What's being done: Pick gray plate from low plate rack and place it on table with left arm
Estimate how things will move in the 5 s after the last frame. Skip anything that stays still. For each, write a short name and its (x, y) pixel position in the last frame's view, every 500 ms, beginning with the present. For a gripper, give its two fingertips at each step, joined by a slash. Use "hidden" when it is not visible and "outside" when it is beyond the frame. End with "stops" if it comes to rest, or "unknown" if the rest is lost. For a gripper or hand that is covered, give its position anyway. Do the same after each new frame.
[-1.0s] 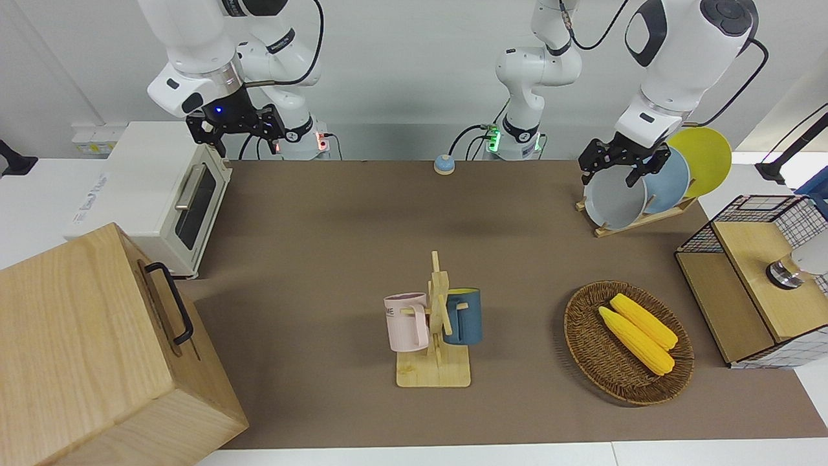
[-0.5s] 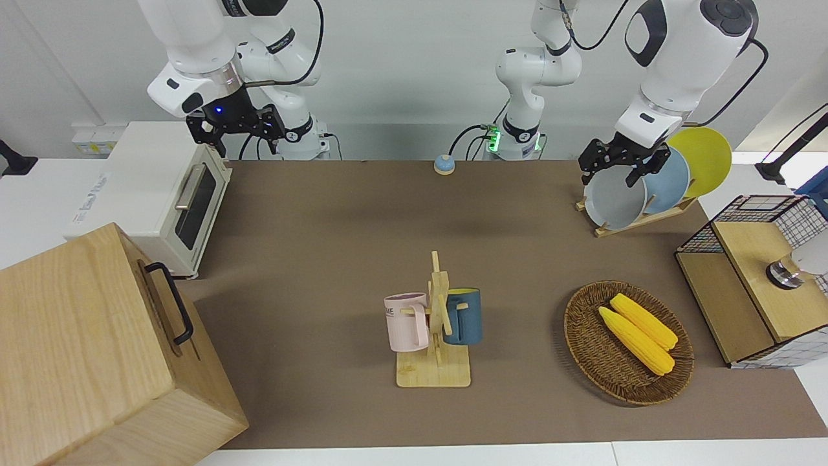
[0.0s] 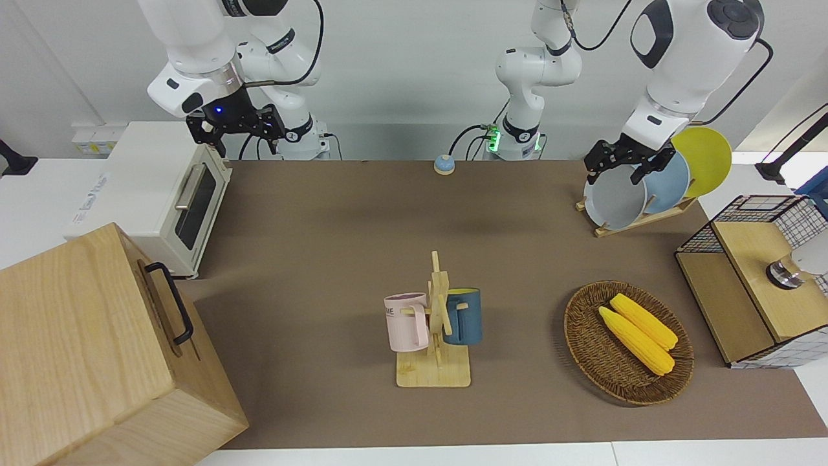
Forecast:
gray plate: (615, 195) (615, 195) (615, 195) (615, 195) (615, 195) (615, 195) (616, 194) (618, 193) (627, 182) (638, 164) (640, 154)
robot's left gripper: (591, 182)/(631, 181) (616, 177)/(655, 173) (638, 167)/(675, 162) (630, 168)/(665, 163) (624, 179)/(657, 173) (623, 184)/(645, 180) (630, 184)/(635, 183) (630, 184)/(635, 183) (642, 173)/(647, 172) (655, 149)/(660, 148) (659, 133)/(664, 132)

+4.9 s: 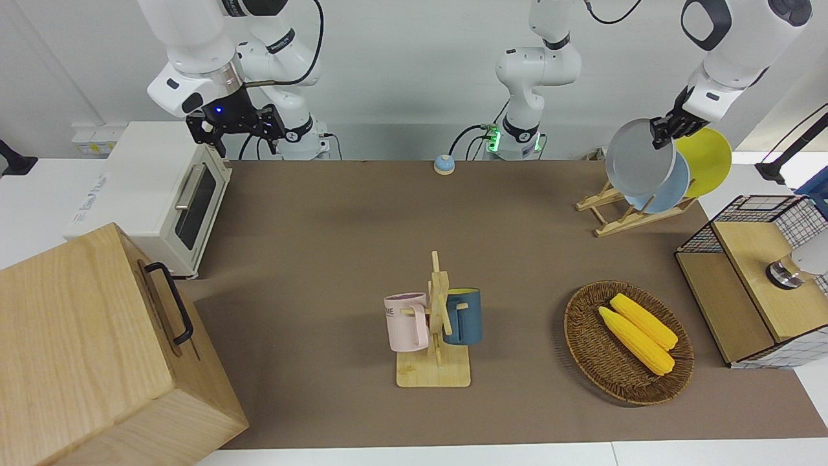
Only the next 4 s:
gray plate: (640, 157) (640, 147) (602, 159) (551, 190) (536, 205) (525, 218) (526, 224) (526, 231) (527, 234)
robot's left gripper: (658, 136)/(663, 135) (647, 138)/(652, 137) (596, 157)/(601, 157) (567, 181)/(572, 181) (550, 207)/(555, 206) (540, 210)/(547, 210) (535, 214)/(549, 213) (536, 213)/(567, 210) (568, 195)/(603, 191)

